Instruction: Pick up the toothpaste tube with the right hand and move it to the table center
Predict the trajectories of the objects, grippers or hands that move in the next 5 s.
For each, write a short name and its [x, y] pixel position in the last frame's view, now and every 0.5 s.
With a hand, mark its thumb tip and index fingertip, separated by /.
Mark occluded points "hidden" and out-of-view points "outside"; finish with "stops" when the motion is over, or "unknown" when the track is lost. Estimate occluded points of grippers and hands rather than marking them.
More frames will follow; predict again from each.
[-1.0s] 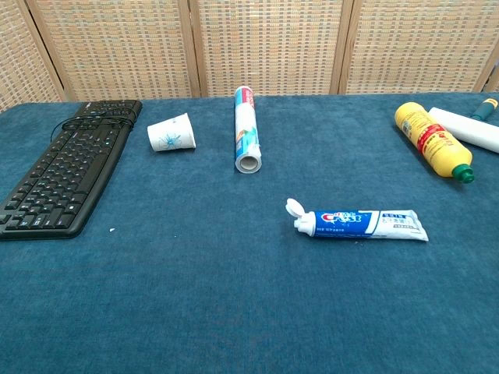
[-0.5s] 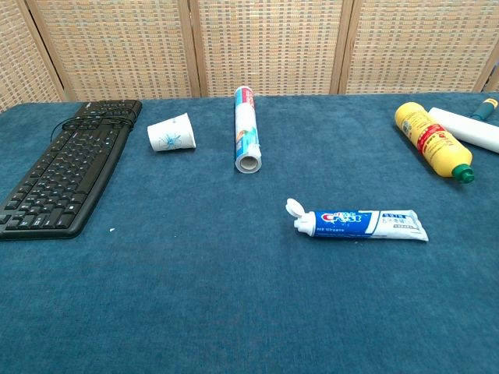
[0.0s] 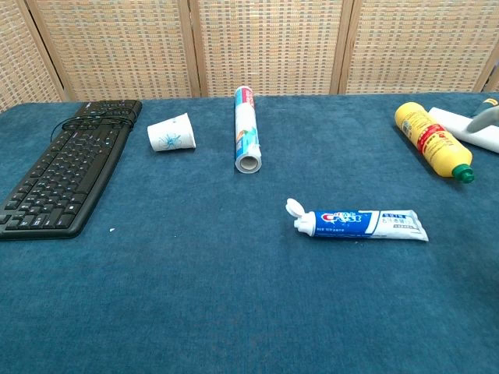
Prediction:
blue and white Crest toothpaste tube: [359, 224] [359, 224] [359, 224] [359, 223] [359, 221] [343, 196] [302, 164] [254, 142] [231, 127] [225, 125] [225, 124]
right robot hand: [497, 189]/[469, 129] [427, 220]/[385, 169] [389, 241]/[355, 198] [389, 239]/[362, 204] [386, 235]/[367, 209] [372, 208]/[354, 182] [333, 174]/[314, 149] [284, 152]/[268, 127] [260, 138]/[246, 112] [254, 135]/[239, 109] [253, 132]/[238, 107]
left robot hand: outside outside outside outside outside outside outside [61, 0]/[77, 0] [144, 0]/[155, 0] [187, 0]/[193, 6] [204, 0]/[205, 23]

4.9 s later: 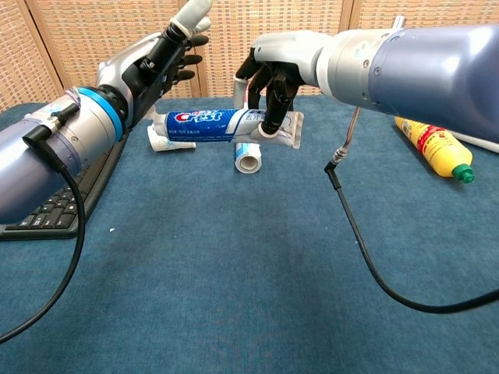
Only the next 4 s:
blue and white Crest toothpaste tube: [225, 126] [226, 116] [222, 105] [226, 100] [238, 96] [253, 95] [272, 97] [322, 151] [303, 220]
right robot hand: [253, 135]/[238, 109] [255, 123]/[240, 98] [251, 113]/[238, 86] [253, 106]/[238, 80] [254, 105]/[240, 77] [256, 103]/[247, 75] [270, 101]/[267, 74] [319, 157]/[314, 135] [338, 182]/[299, 100]
left robot hand: [207, 0]/[208, 23] [189, 0]/[193, 25] [170, 0]/[184, 27] [159, 0]/[182, 30] [161, 0]/[187, 31] [172, 0]/[199, 27] [165, 0]/[194, 24] [64, 2]/[89, 12] [13, 112]/[5, 44]

